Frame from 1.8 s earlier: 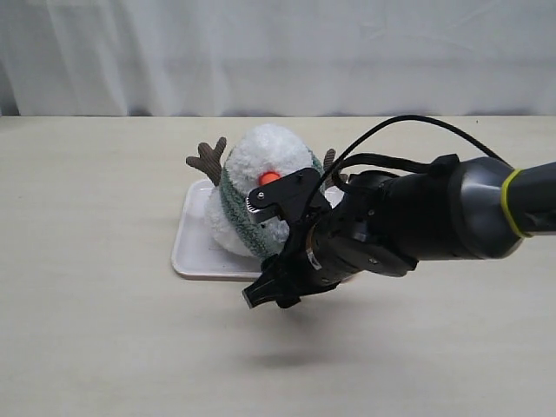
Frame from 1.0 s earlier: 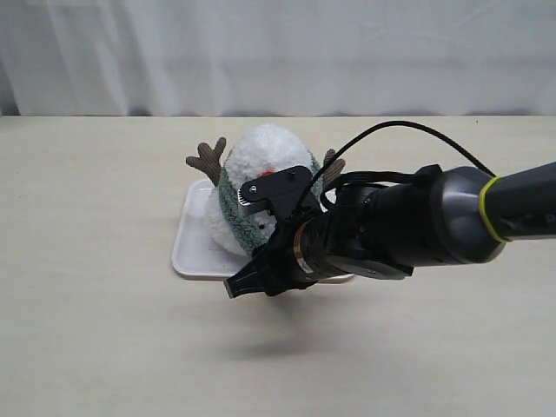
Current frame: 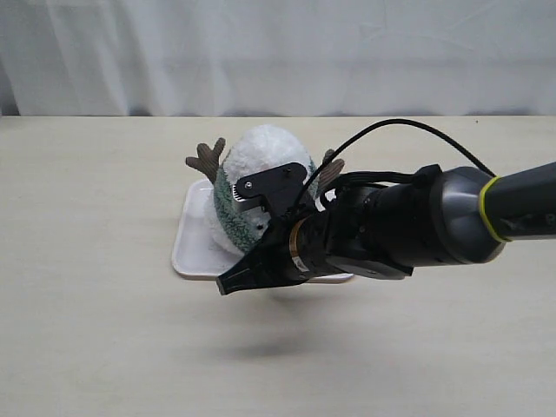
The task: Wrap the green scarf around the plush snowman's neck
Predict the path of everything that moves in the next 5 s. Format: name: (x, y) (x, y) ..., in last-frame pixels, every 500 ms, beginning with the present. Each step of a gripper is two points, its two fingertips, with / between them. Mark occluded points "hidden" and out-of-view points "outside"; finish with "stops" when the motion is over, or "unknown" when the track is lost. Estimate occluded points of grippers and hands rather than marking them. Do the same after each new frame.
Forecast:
green scarf: (263, 210) (269, 217) (271, 230) (271, 228) (270, 222) stops
robot's right gripper: (260, 264)/(263, 262) (281, 273)/(284, 272) (284, 292)/(288, 290) (280, 291)/(292, 285) (293, 295)/(336, 275) (343, 271)/(361, 264) (409, 208)/(413, 207) (554, 172)/outside outside outside outside

